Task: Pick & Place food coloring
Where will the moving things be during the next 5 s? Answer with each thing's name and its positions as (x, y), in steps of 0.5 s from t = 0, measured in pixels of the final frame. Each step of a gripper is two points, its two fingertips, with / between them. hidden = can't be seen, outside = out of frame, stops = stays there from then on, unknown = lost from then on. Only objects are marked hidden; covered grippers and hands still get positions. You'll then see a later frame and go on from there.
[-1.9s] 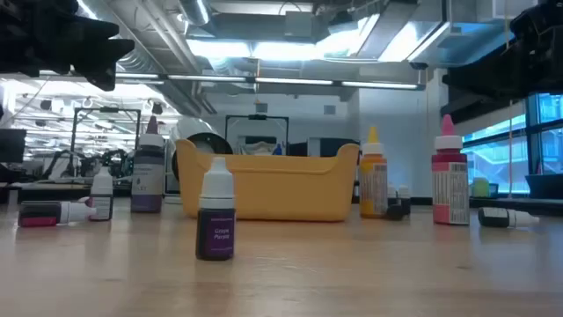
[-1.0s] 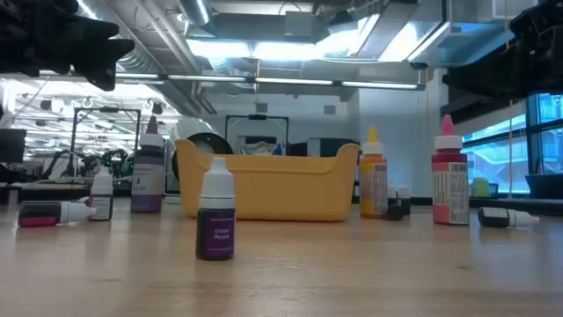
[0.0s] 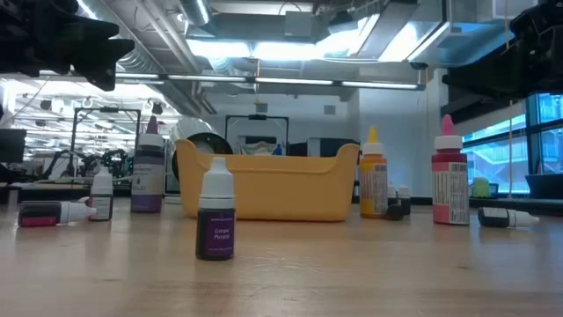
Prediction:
robot's right gripper: (450, 74)/(444, 78) (450, 74)/(444, 78) (450, 74)/(444, 78) (450, 74)/(444, 79) (450, 74)/(444, 78) (450, 73)/(444, 79) (450, 61)/(444, 69) (450, 67)/(444, 75) stops

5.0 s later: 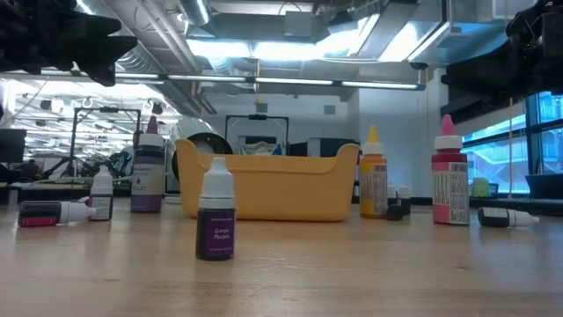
large violet food coloring bottle: (149, 169) (149, 169) (149, 169) (149, 169) (149, 169) (149, 169) (149, 169) (149, 169) (159, 153) (206, 95) (229, 136)
yellow plastic bin: (267, 184) (267, 184) (267, 184) (267, 184) (267, 184) (267, 184) (267, 184) (267, 184) (271, 184) (287, 185) (287, 185)
robot's left gripper: (136, 40)/(120, 25) (138, 41)/(120, 24) (138, 42)/(121, 25) (148, 39)/(134, 21) (172, 87)/(165, 78) (174, 126)/(171, 121) (164, 148)/(158, 143) (158, 153)/(153, 150) (165, 132)/(160, 128) (206, 73)/(205, 66) (242, 110)/(240, 104)
robot's right gripper: (447, 70)/(443, 78) (447, 70)/(443, 78) (450, 72)/(444, 79) (463, 66)/(451, 71) stops

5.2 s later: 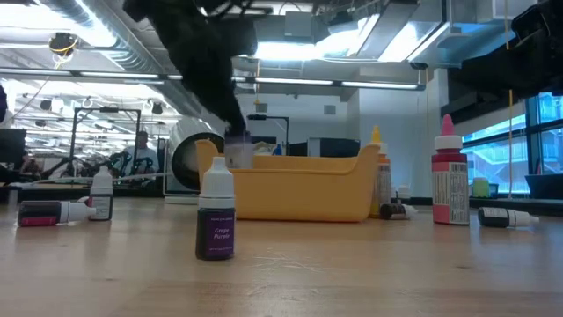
large violet food coloring bottle: (238, 152) (238, 170) stops
robot's left gripper: (243, 135)/(243, 133) (243, 146)/(243, 144) (242, 145)/(242, 143) (241, 93)/(240, 87) (235, 49)/(232, 41) (254, 27)/(254, 16) (262, 20)/(264, 10) (280, 64)/(280, 60) (281, 70)/(285, 59) (281, 97)/(289, 90) (283, 140)/(291, 136)
robot's right gripper: (461, 67)/(450, 74) (461, 67)/(450, 74) (461, 67)/(450, 74) (461, 67)/(450, 74) (461, 67)/(450, 74) (458, 74)/(448, 78) (456, 83)/(446, 84) (466, 57)/(452, 62) (469, 49)/(454, 63) (469, 50)/(453, 64) (461, 56)/(449, 68)

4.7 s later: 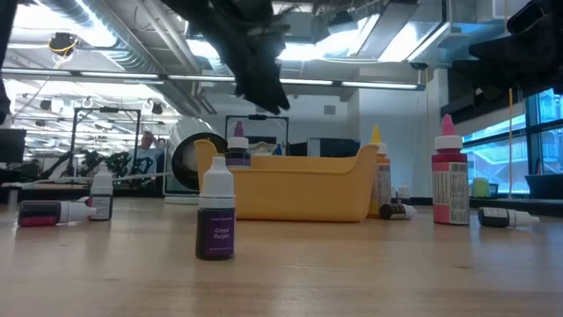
large blue food coloring bottle: (278, 180) (278, 180) (278, 180) hidden hidden hidden hidden hidden hidden (281, 149) (273, 165)
robot's left gripper: (280, 116)/(288, 112) (283, 150)/(291, 147) (281, 155)/(288, 153) (279, 156)/(287, 155) (279, 159)/(286, 158) (280, 166)/(285, 165) (281, 161)/(284, 160) (289, 77)/(291, 71) (295, 99)/(297, 93) (282, 131)/(285, 129) (279, 147)/(283, 146)
robot's right gripper: (468, 51)/(453, 65) (457, 61)/(446, 71) (457, 62)/(446, 70) (457, 62)/(446, 71) stops

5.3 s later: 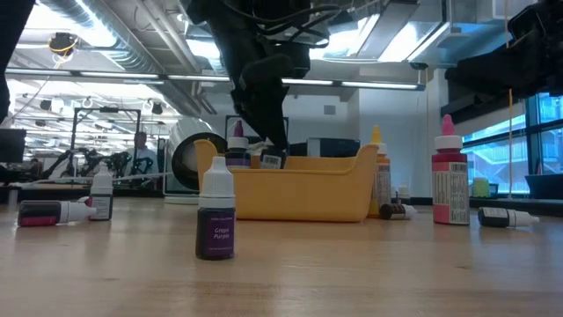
robot's left gripper: (278, 150)/(282, 149) (278, 150)/(282, 149) (278, 150)/(282, 149) (276, 151)/(281, 149) (275, 104)/(280, 98) (265, 43)/(263, 27) (238, 44)/(232, 25) (194, 34)/(182, 15) stops
robot's right gripper: (457, 66)/(446, 75) (457, 66)/(446, 75) (457, 66)/(446, 75) (457, 66)/(446, 75) (457, 68)/(446, 76) (456, 69)/(446, 77) (459, 66)/(448, 75) (464, 61)/(450, 70) (470, 37)/(454, 48) (475, 34)/(450, 53) (485, 24)/(453, 50)

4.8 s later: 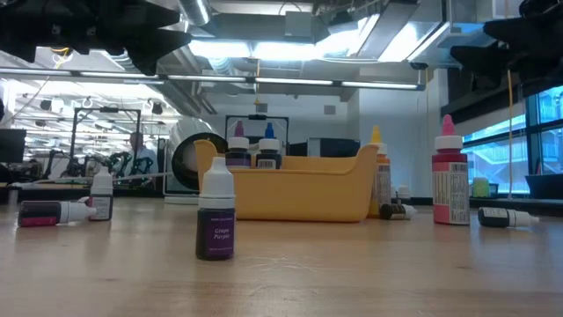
large yellow food coloring bottle: (376, 176) (376, 176) (376, 176) (376, 176) (372, 170) (351, 141) (330, 112) (284, 106) (258, 144) (252, 160) (242, 171)
robot's right gripper: (485, 27)/(453, 49) (463, 11)/(444, 33) (409, 55)/(400, 67) (386, 119)/(376, 127) (378, 146)/(366, 152) (375, 151)/(368, 153) (352, 73)/(349, 77) (284, 80)/(284, 85) (259, 115)/(264, 119) (253, 131)/(258, 134) (250, 137)/(258, 141)

